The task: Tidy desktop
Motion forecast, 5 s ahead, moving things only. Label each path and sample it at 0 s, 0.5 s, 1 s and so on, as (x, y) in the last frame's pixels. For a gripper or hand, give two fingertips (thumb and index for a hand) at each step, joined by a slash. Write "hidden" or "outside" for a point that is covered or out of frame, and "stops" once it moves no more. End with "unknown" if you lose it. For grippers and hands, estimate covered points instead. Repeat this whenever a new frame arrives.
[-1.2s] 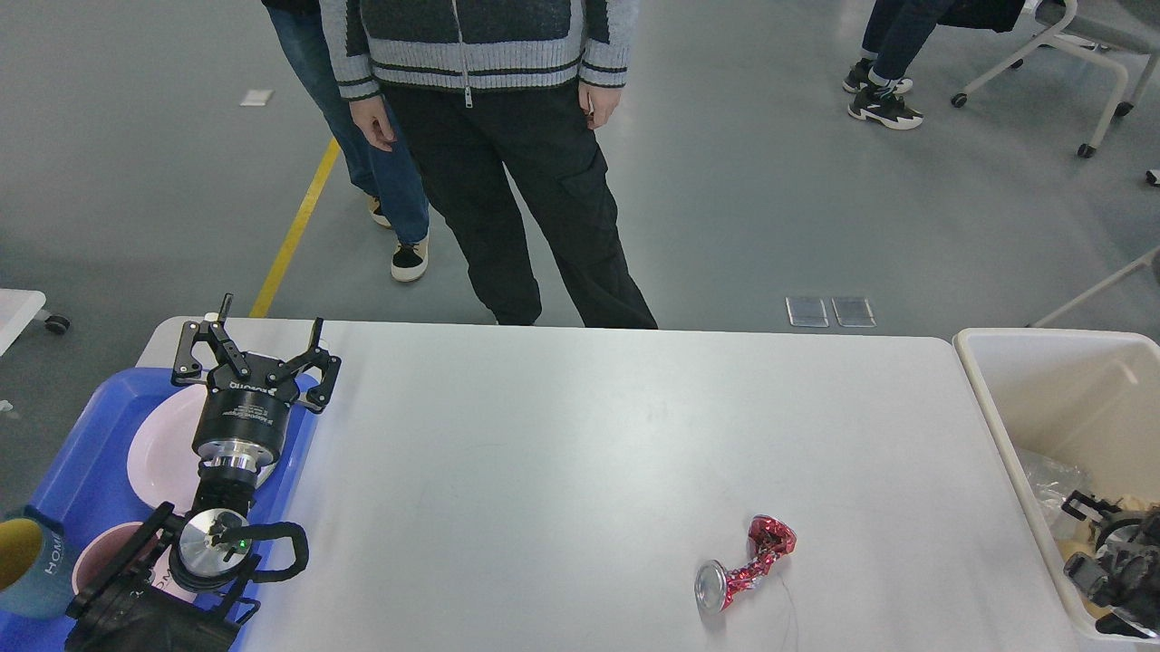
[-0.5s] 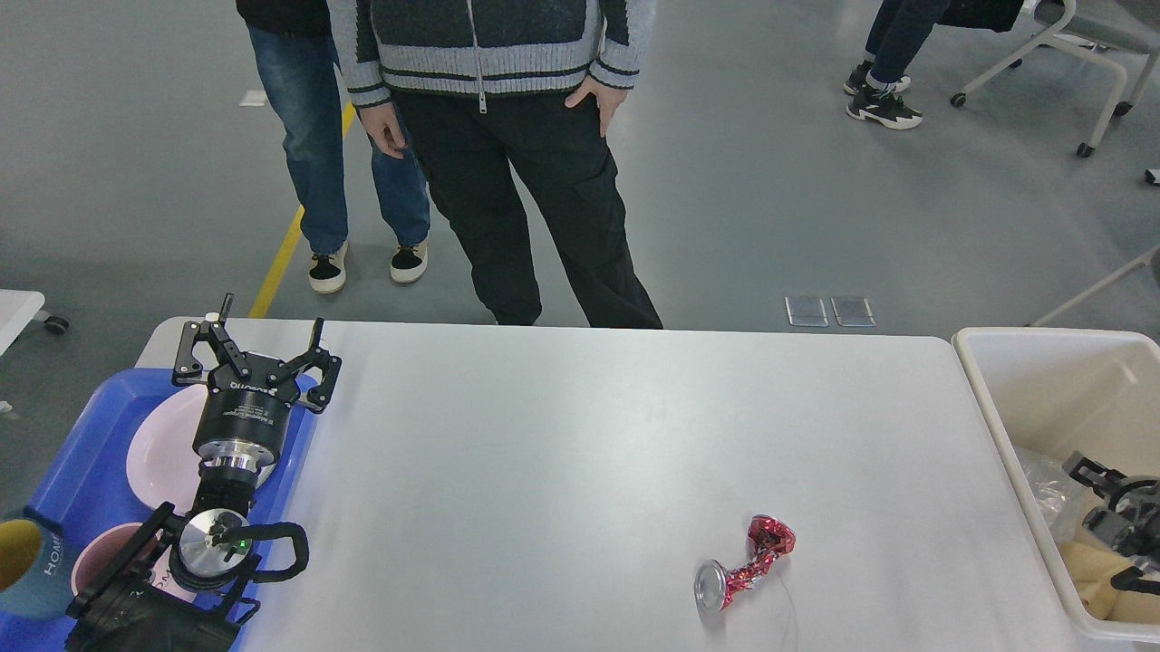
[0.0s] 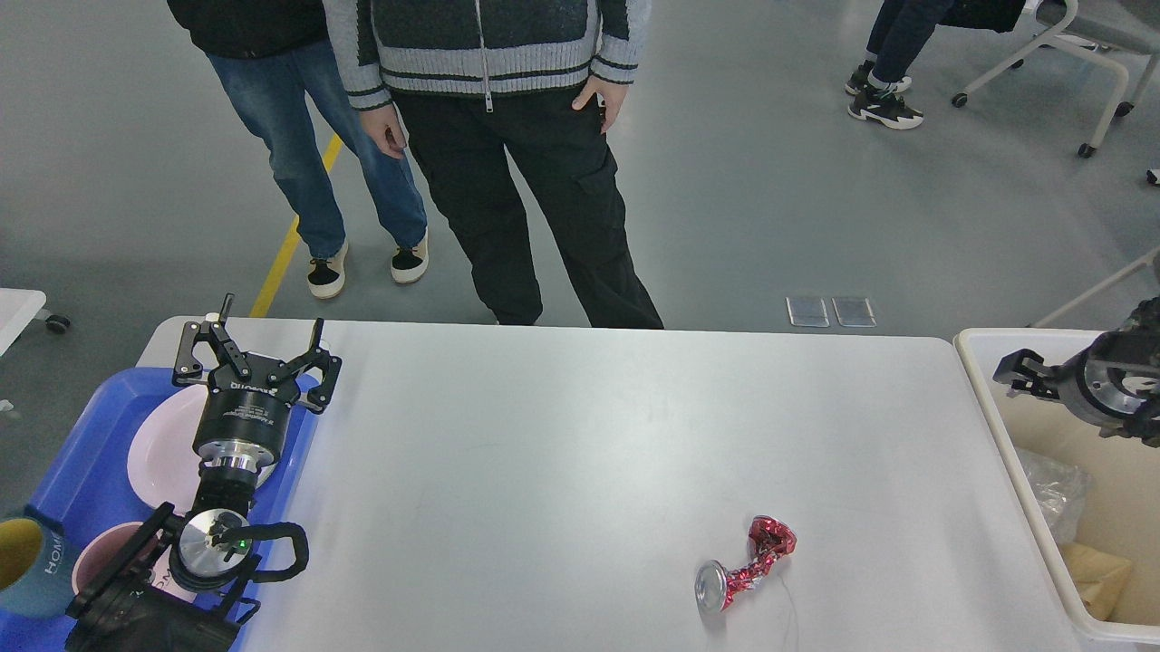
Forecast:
crushed red can: (745, 563) (745, 563) (745, 563) (745, 563) (745, 563) (745, 564) (745, 565) (749, 572) (763, 549) (797, 480) (839, 425)
hand of person in grey cardigan on the right: (575, 107)/(604, 132) (576, 111)/(604, 133) (576, 114)/(604, 134) (576, 114)/(604, 134) (576, 114)/(604, 134) (576, 114)/(604, 134) (576, 112)/(604, 132) (577, 118)/(604, 138) (575, 135)/(598, 153) (569, 165)/(586, 176) (577, 177)/(589, 184)
robot's right gripper: (1013, 390)/(1099, 425) (893, 343)/(996, 357) (848, 422)/(965, 425) (781, 454)/(877, 475) (725, 537)/(796, 578) (723, 540)/(787, 576) (744, 544)/(780, 563) (758, 560)/(758, 560) (780, 541)/(780, 541) (808, 451)/(808, 451) (840, 404)/(840, 404)

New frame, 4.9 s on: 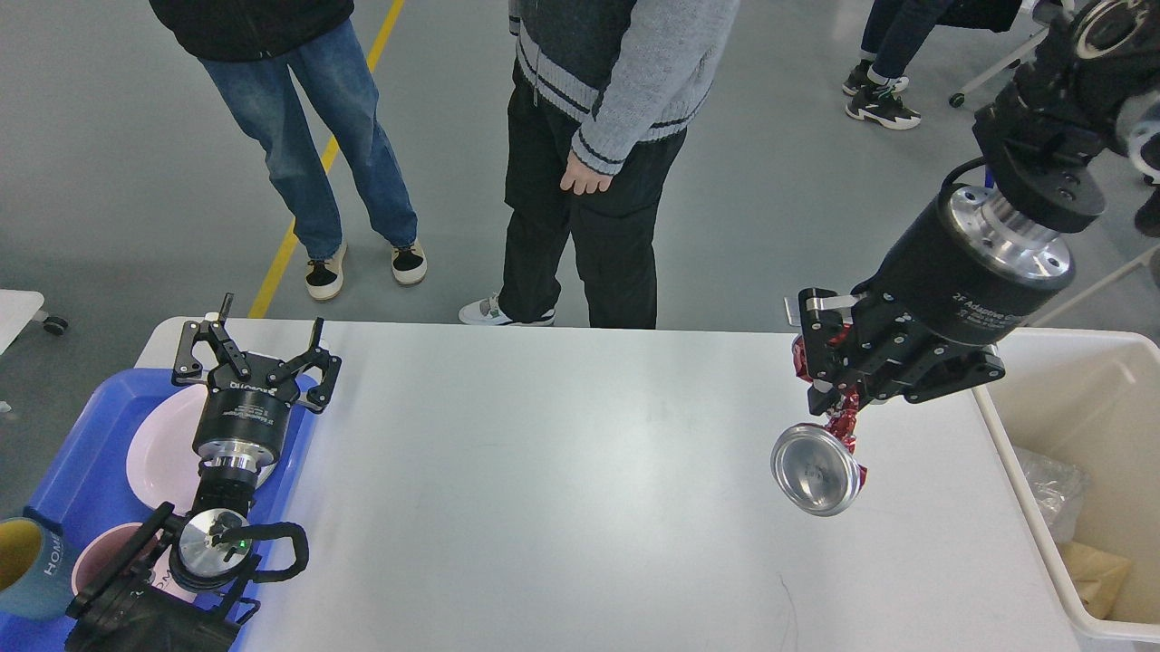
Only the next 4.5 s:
crushed red can: (823, 429) (902, 408) (1019, 397) (1133, 450) (1138, 510) (1112, 532) (1086, 552) (1124, 583) (1122, 589) hidden
hand of person in grey cardigan on the left: outside (481, 40)/(480, 51) (462, 27)/(464, 40) (478, 31)/(475, 42) (589, 40)/(585, 54) (603, 76)/(598, 90) (614, 114)/(609, 126) (664, 141)/(657, 153) (780, 174)/(771, 188) (1010, 188)/(999, 199)
hand of person in grey cardigan on the right: (564, 187)/(576, 194) (600, 151)/(604, 167) (566, 81)/(571, 95) (606, 34)/(610, 48) (709, 5)/(714, 12) (754, 26)/(755, 36) (798, 48)/(794, 62) (829, 73)/(826, 92) (925, 117)/(919, 134) (1022, 138)/(1011, 152)
hand of person in jeans on the left: outside outside (183, 40)/(188, 51) (234, 40)/(234, 56) (176, 84)/(174, 95) (185, 82)/(183, 93) (197, 79)/(195, 90) (252, 62)/(250, 74) (339, 87)/(332, 100) (417, 129)/(406, 143)
hand of person in jeans on the right: outside outside (366, 16)/(364, 29) (384, 11)/(385, 24) outside outside outside (448, 27)/(453, 40) (463, 26)/(464, 40) (500, 31)/(498, 45)
robot's right gripper: (824, 409)/(824, 409) (913, 389)/(913, 389) (1067, 388)/(1067, 388) outside outside (1147, 539)/outside (1103, 517)/outside (1087, 434)/(1155, 489) (996, 284)/(945, 339) (967, 274)/(901, 317)

